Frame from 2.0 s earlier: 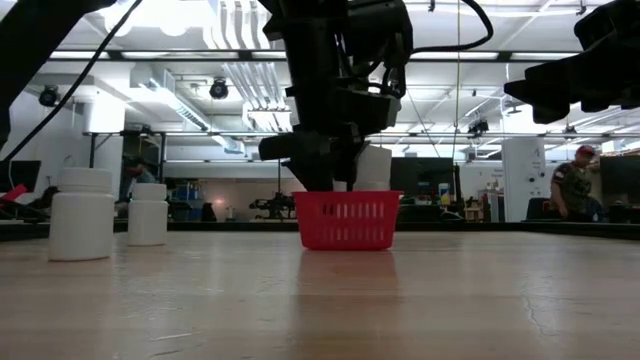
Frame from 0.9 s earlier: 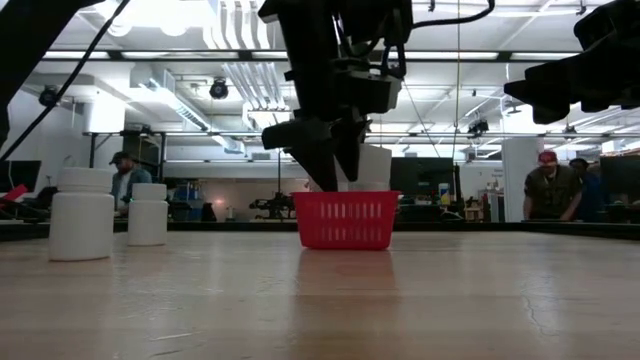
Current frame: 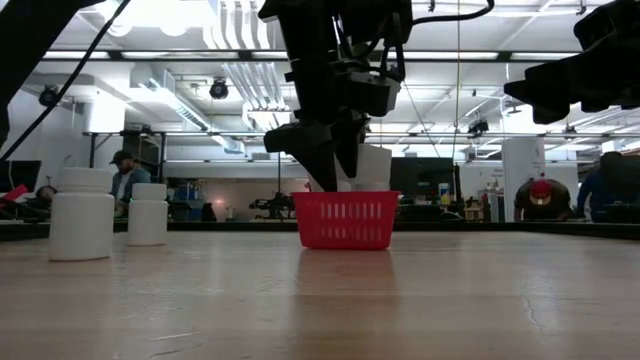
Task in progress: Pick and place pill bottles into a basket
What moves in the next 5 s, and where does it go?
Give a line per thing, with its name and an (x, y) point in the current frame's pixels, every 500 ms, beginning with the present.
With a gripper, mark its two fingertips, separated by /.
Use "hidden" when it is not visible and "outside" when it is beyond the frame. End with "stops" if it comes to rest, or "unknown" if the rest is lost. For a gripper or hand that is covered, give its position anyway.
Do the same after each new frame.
white pill bottle: (82, 215) (82, 215) (82, 215) (82, 215) (82, 215) (82, 215) (82, 215) (82, 215) (82, 215) (84, 215) (149, 175)
robot's left gripper: (351, 173)/(335, 189) (352, 166)/(336, 183) (340, 138)/(322, 153) (290, 83)/(267, 88) (221, 101)/(190, 96) (174, 125)/(129, 117) (153, 146)/(102, 140) (138, 183)/(83, 183) (121, 206)/(66, 209) (122, 216)/(72, 221) (145, 203)/(111, 204)

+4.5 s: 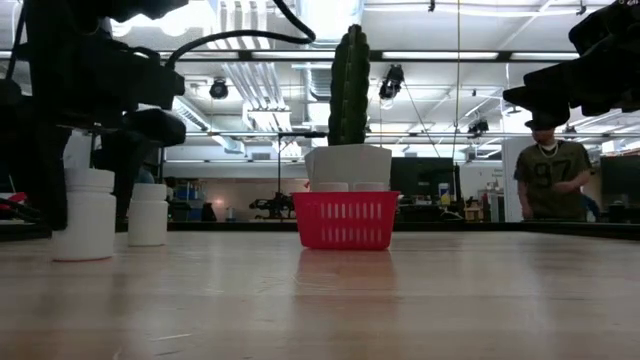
white pill bottle: (84, 215) (149, 175) (213, 134) (284, 120) (331, 123) (357, 130) (375, 137) (366, 147) (363, 166) (363, 175) (368, 190)
robot's left gripper: (122, 216)/(72, 221) (145, 203)/(111, 204) (222, 133)/(196, 128) (306, 136)/(291, 134) (340, 133)/(329, 133) (368, 137)/(360, 139) (382, 143)/(374, 146) (373, 148)/(365, 152) (366, 172)/(358, 178) (371, 177)/(363, 183) (378, 175)/(371, 181)

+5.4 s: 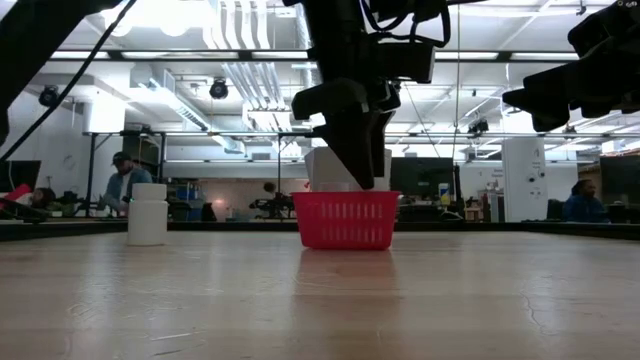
robot's left gripper: (378, 174)/(369, 182) (382, 172)/(373, 181) (363, 141)/(351, 148) (300, 132)/(282, 134) (233, 140)/(209, 142) (211, 169)/(187, 172) (196, 193)/(172, 197) (193, 184)/(170, 187) (176, 199)/(152, 202) (176, 200)/(153, 203) (163, 211)/(138, 215)

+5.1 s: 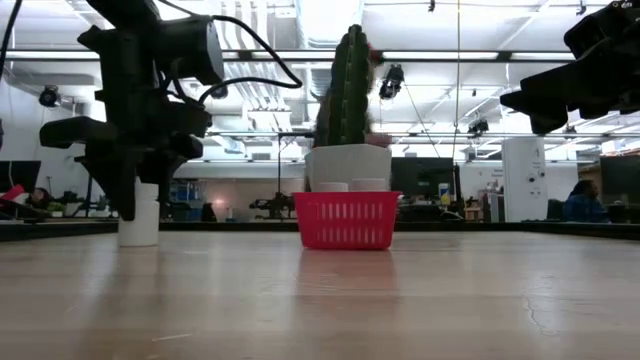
white pill bottle: (139, 215) (136, 215) (173, 175) (218, 154) (266, 132) (287, 125) (318, 128) (325, 154) (319, 163) (319, 174) (318, 186)
robot's left gripper: (164, 211)/(140, 215) (161, 211)/(144, 214) (195, 173)/(181, 172) (239, 154)/(225, 154) (286, 133)/(272, 134) (306, 125)/(293, 125) (336, 127)/(323, 129) (344, 151)/(330, 154) (337, 159)/(325, 163) (337, 170)/(324, 175) (337, 183)/(321, 189)

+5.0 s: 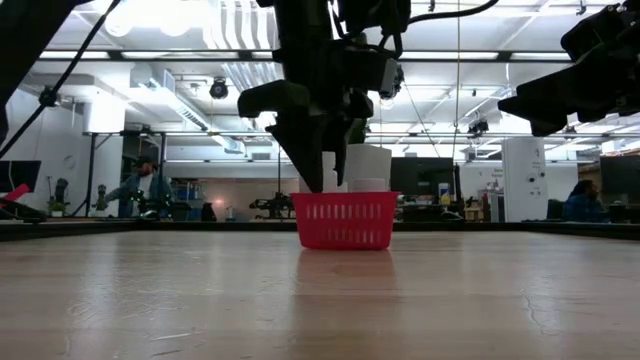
white pill bottle: (318, 186) (322, 212) stops
robot's left gripper: (337, 183)/(321, 189) (339, 177)/(320, 185) (342, 140)/(326, 145) (344, 28)/(330, 18) (279, 36)/(264, 27) outside outside outside outside (140, 50)/(140, 50) (143, 103)/(143, 103)
robot's right gripper: (515, 94)/(498, 106) (515, 94)/(498, 106) (514, 82)/(497, 96) (515, 80)/(497, 94) (514, 78)/(497, 92) (514, 78)/(497, 92) (514, 79)/(497, 92) (514, 79)/(497, 92) (513, 81)/(496, 94) (513, 82)/(496, 95) (528, 96)/(505, 106)

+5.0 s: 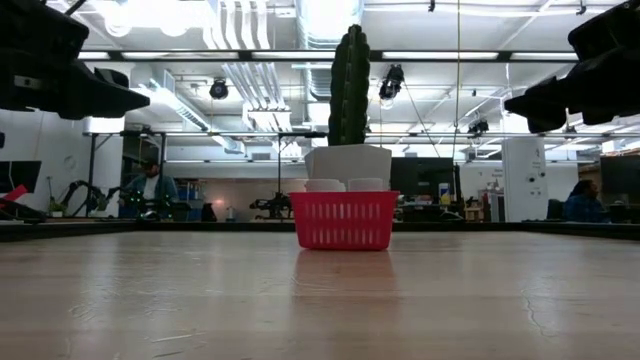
robot's left gripper: (143, 103)/(143, 103) (144, 111)/(144, 111) (149, 112)/(148, 112) (149, 119)/(149, 119) stops
robot's right gripper: (528, 96)/(505, 106) (532, 114)/(508, 122) (531, 119)/(507, 128) stops

